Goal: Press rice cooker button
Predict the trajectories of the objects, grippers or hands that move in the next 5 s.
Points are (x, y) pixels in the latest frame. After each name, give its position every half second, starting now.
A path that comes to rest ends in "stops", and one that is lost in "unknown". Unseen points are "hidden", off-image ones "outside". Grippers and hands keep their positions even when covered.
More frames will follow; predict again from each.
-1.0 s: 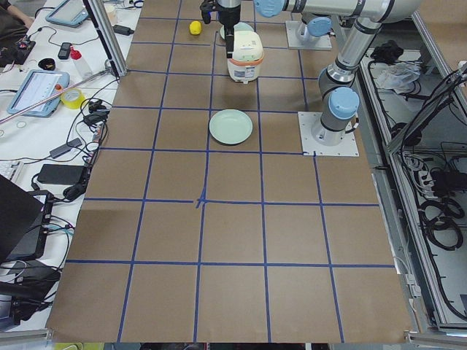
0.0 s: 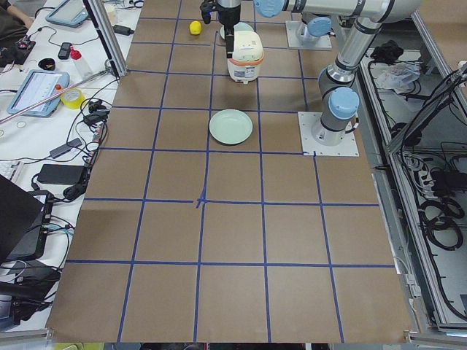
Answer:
white rice cooker lid: (246, 45) (246, 45) (246, 45) (246, 45) (246, 45) (246, 45) (246, 44) (247, 43) (248, 40) (249, 36) (250, 35)

